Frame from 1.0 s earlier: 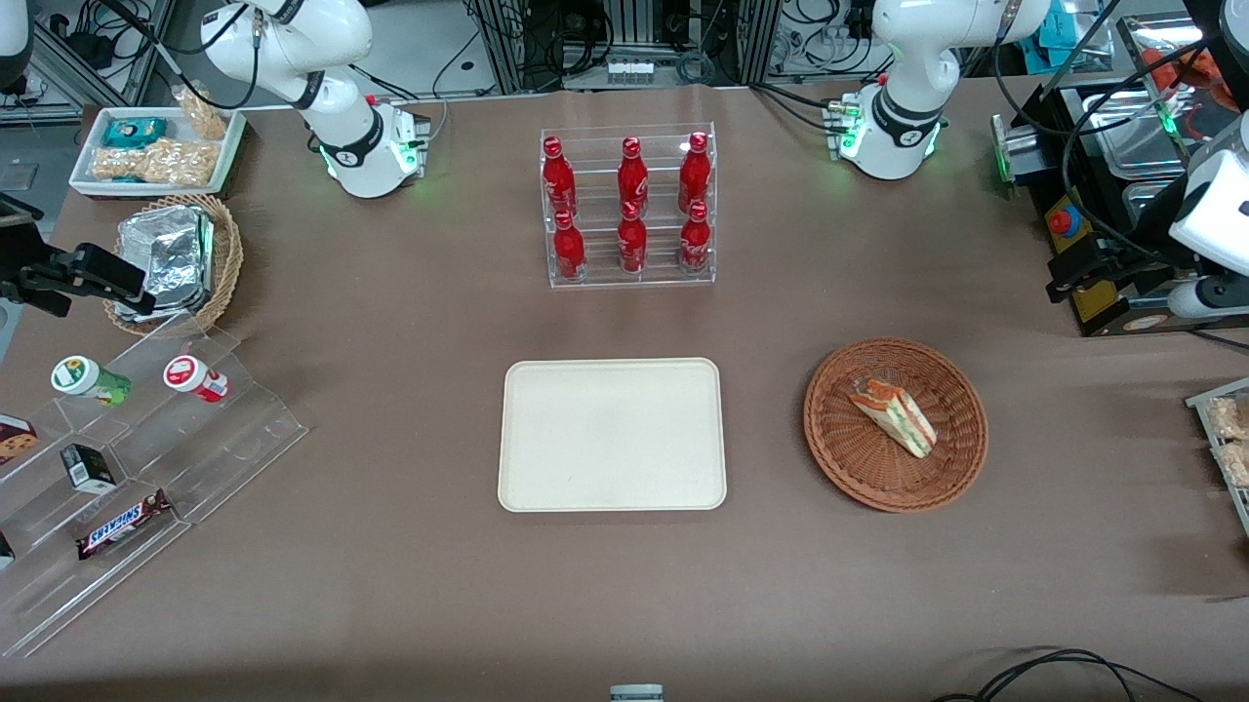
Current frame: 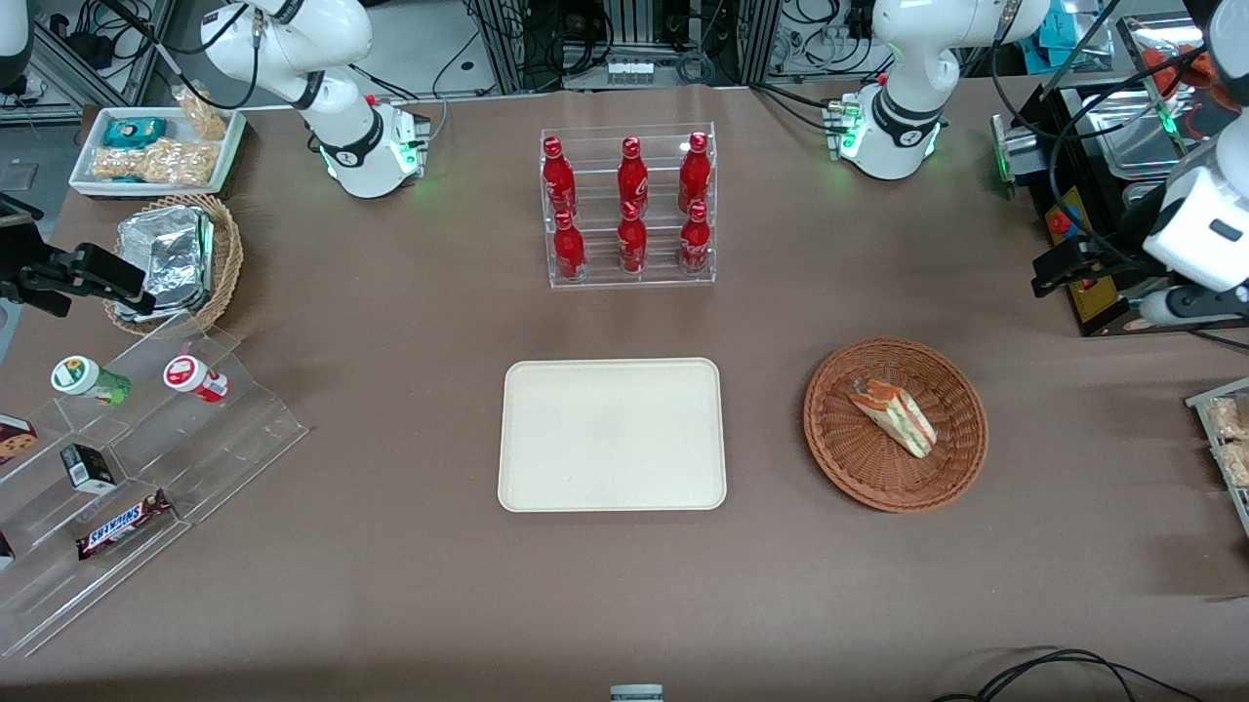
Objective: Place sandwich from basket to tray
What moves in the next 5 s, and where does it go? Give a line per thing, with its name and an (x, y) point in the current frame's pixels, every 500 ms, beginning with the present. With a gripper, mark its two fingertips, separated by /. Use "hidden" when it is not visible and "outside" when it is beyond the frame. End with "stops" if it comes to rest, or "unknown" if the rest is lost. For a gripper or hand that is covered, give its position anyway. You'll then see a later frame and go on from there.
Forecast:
wrapped triangular sandwich: (894, 417) (894, 417) (894, 417) (894, 417) (894, 416) (896, 411) (861, 411) (765, 421) (669, 431) (611, 437) (601, 439)
gripper: (1038, 290)/(1115, 282) (986, 335)/(1051, 323) (937, 378)/(985, 350) (911, 406)/(938, 362) (900, 427)/(918, 380) (895, 421)/(904, 398) (890, 401)/(894, 395) (771, 416)/(777, 413) (646, 416)/(653, 415) (604, 416)/(610, 415) (595, 422)/(605, 420)

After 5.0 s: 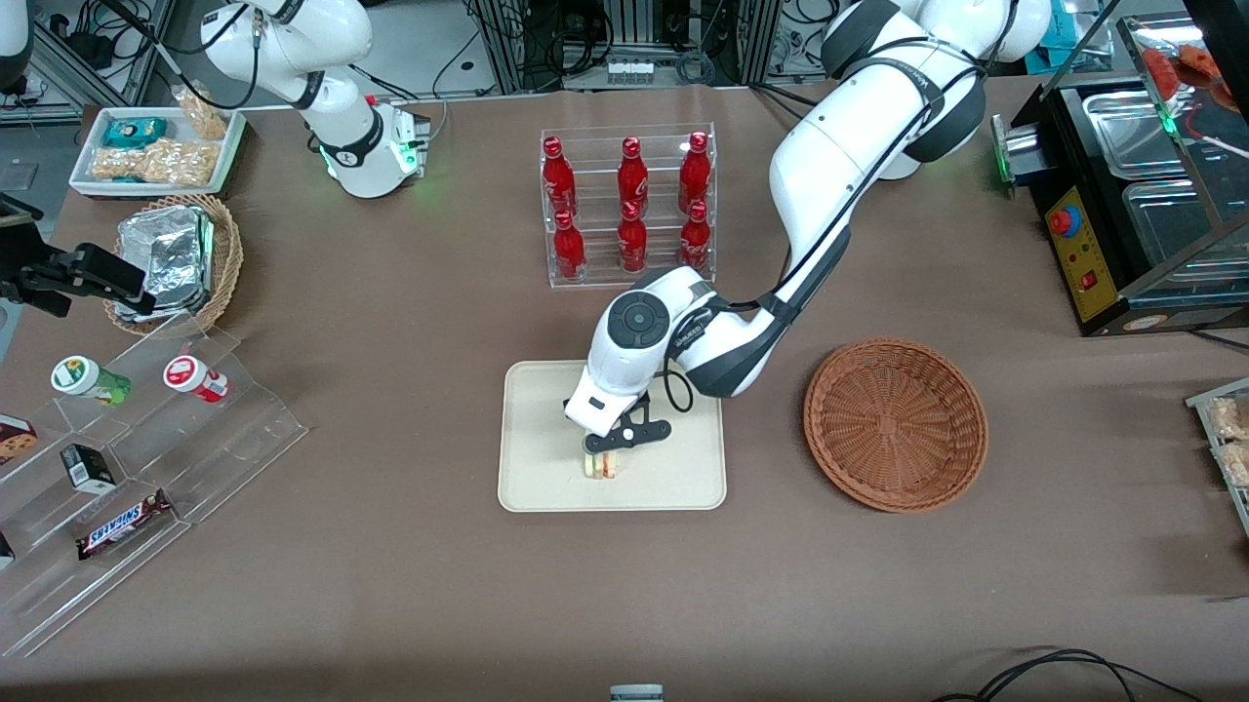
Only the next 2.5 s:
gripper: (595, 422)/(605, 420) (577, 422)/(624, 413) (662, 385)/(723, 367) (786, 410)/(843, 381) (882, 396)/(945, 368) (981, 329)/(1055, 317)

